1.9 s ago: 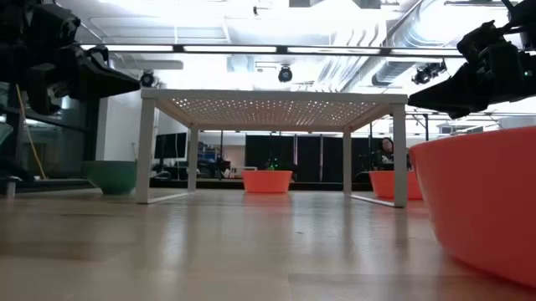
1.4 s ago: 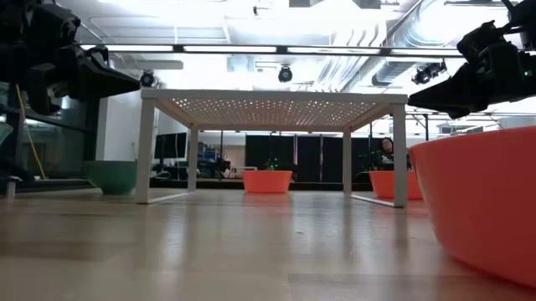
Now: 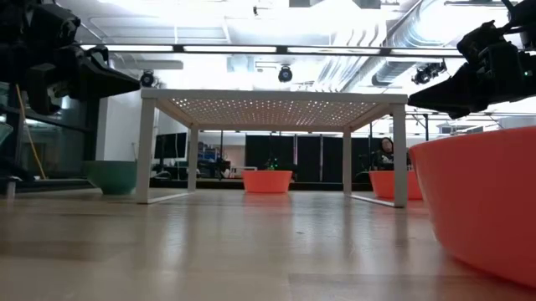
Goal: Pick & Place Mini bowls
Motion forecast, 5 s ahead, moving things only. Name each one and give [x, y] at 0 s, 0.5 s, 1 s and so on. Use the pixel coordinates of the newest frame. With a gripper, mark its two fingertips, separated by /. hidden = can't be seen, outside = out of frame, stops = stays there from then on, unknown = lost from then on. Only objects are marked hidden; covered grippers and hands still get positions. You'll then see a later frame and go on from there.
robot's left gripper: [142, 81]/[142, 81] [142, 81]/[142, 81] [142, 81]/[142, 81] [142, 81]/[142, 81] [142, 81]/[142, 81] [142, 81]/[142, 81] [142, 74]/[142, 74] [142, 24]/[142, 24] [145, 44]/[145, 44] [139, 28]/[139, 28] [132, 27]/[136, 24]

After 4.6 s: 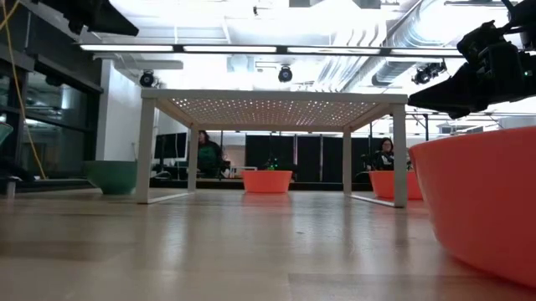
robot's left gripper: [140, 27]/[141, 26] [132, 23]/[135, 19] [134, 27]/[134, 19] [181, 23]/[181, 13] [162, 92]/[164, 86] [144, 121]/[144, 118] [129, 133]/[132, 133] [128, 140]/[123, 138] [128, 137]/[124, 135] [100, 141]/[91, 140] [103, 149]/[93, 148]

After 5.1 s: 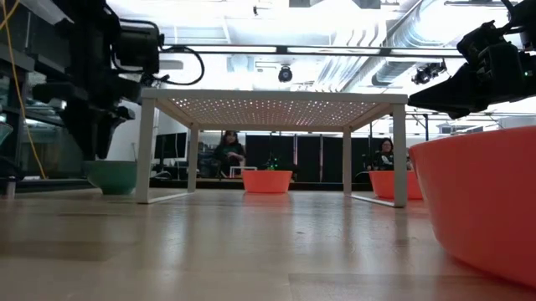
green bowl: [113, 176] [113, 175] [114, 174] [114, 172] [130, 141] [145, 111] [169, 83] [203, 65] [221, 67] [219, 75] [219, 75]
robot's left gripper: [104, 153]/[93, 153] [104, 168]/[94, 168] [102, 173]/[96, 173] [101, 170]/[100, 170] [109, 150]/[109, 150] [122, 111]/[122, 111] [159, 67]/[159, 67] [192, 59]/[192, 59] [205, 65]/[204, 65] stops

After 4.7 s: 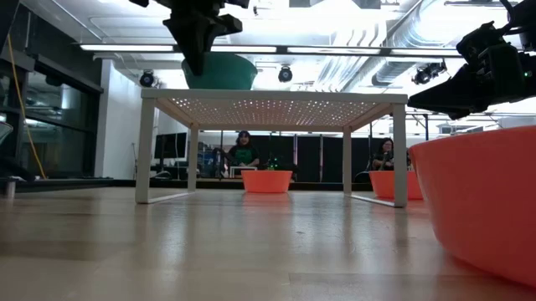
robot's left gripper: [202, 68]/[202, 68] [205, 71]/[204, 70] [203, 70]/[203, 70] [209, 80]/[209, 80] [211, 74]/[207, 73] [212, 73]/[208, 72] [215, 73]/[205, 71] [215, 44]/[200, 39] [221, 13]/[209, 2] outside [96, 9]/outside

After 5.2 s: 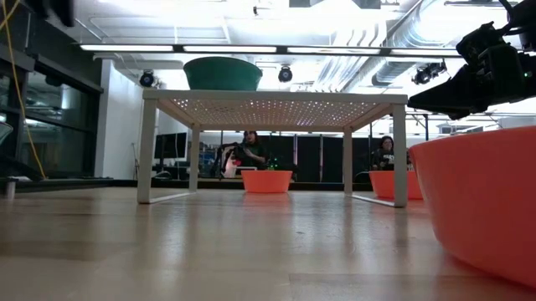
green bowl: [4, 133] [4, 133] [4, 133] [4, 133] [4, 133] [4, 133] [4, 133] [4, 133] [3, 130] [3, 124] [4, 119]
robot's left gripper: [72, 22]/[50, 15] [40, 54]/[7, 41] [29, 61]/outside [3, 110]/outside [4, 131]/outside outside outside outside outside outside outside

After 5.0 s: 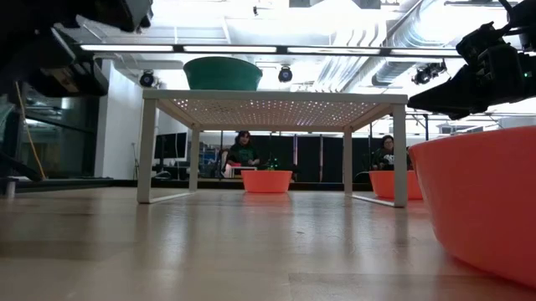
green bowl: [4, 119] [25, 102] [101, 25] hidden hidden [228, 10] [231, 28] [225, 43] [223, 54] [224, 63] [224, 67]
robot's left gripper: outside [25, 78]/[25, 78] outside outside outside outside [222, 24]/[222, 24] [218, 42]/[218, 42] [217, 52]/[217, 52] [219, 59]/[219, 59] [219, 60]/[219, 60]

